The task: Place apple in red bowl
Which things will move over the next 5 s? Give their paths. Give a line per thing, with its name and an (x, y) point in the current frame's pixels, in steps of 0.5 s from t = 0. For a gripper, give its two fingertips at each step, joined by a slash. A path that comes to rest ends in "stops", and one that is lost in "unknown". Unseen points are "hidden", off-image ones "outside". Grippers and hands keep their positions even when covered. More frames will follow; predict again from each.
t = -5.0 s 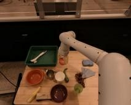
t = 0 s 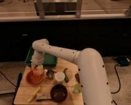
red-yellow apple: (36, 72) (36, 72) (36, 72) (35, 71) (35, 71) (35, 71) (35, 71) (35, 71) (36, 70) (36, 70) (37, 69)
robot's right gripper: (35, 72)/(34, 72) (35, 73)/(34, 72) (34, 72)/(33, 72) (33, 72)/(33, 72) (33, 72)/(32, 71) (33, 71)/(32, 71) (33, 71)/(32, 71) (33, 71)/(33, 70) (34, 70)/(33, 70) (35, 70)/(34, 69) (35, 70)/(34, 69)

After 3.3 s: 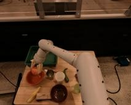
red-yellow apple: (35, 71) (35, 70) (36, 70) (36, 69) (37, 69) (37, 69) (36, 68) (33, 72) (33, 75) stops
robot's right gripper: (33, 71)/(33, 70) (34, 70)/(33, 70) (34, 70)/(34, 69) (35, 70)/(34, 69) (36, 70)/(34, 68) (37, 71)/(33, 67) (40, 73)/(30, 64) stops

